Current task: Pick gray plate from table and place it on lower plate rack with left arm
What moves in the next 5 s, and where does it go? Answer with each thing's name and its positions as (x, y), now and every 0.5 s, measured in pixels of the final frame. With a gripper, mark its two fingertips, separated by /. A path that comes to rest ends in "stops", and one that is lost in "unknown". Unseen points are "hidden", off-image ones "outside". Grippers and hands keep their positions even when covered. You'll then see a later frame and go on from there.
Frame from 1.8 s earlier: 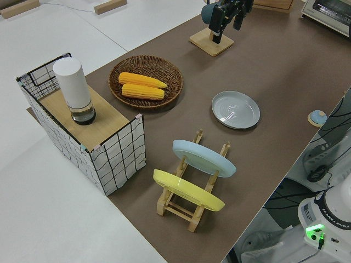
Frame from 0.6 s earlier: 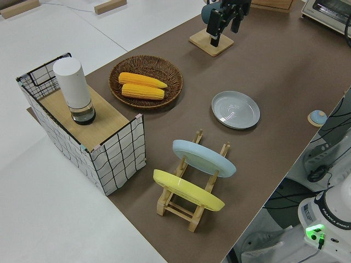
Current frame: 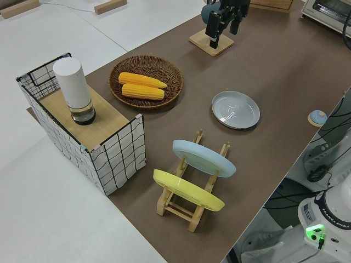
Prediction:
gray plate: (236, 110) (236, 110) (236, 110) (236, 110) (236, 110) (236, 110) (236, 110) (236, 110) (236, 110) (235, 111) (235, 103)
black robot gripper: (213, 48)/(233, 33) (213, 51)/(233, 36) (212, 54)/(232, 39) (209, 69)/(227, 55) (210, 88)/(227, 74) (212, 109)/(228, 95) (214, 118)/(229, 104) (215, 124)/(230, 110) (217, 130)/(231, 116) (220, 129)/(225, 124) (221, 118)/(224, 115)

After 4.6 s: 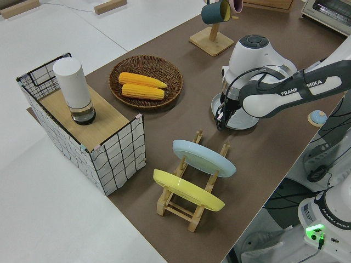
gray plate: (235, 111) (236, 101) (236, 91) (238, 80) (242, 65) (238, 74) (233, 87) (228, 100) (224, 112) (220, 122) (219, 128)
black robot gripper: (220, 129)/(223, 125) (221, 115)/(224, 112) (222, 102)/(225, 98) (223, 88)/(226, 84) (227, 72)/(230, 68) (224, 76)/(227, 73) (219, 83)/(222, 80) (215, 90)/(218, 88) (213, 101)/(216, 98) (212, 110)/(214, 107) (210, 116)/(212, 113)

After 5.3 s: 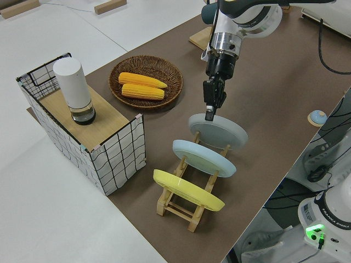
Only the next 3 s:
black robot gripper: (209, 120)/(211, 117) (206, 116)/(213, 120) (209, 104)/(219, 107) (214, 89)/(225, 85) (220, 73)/(232, 63) (219, 58)/(235, 46) (216, 44)/(236, 31)

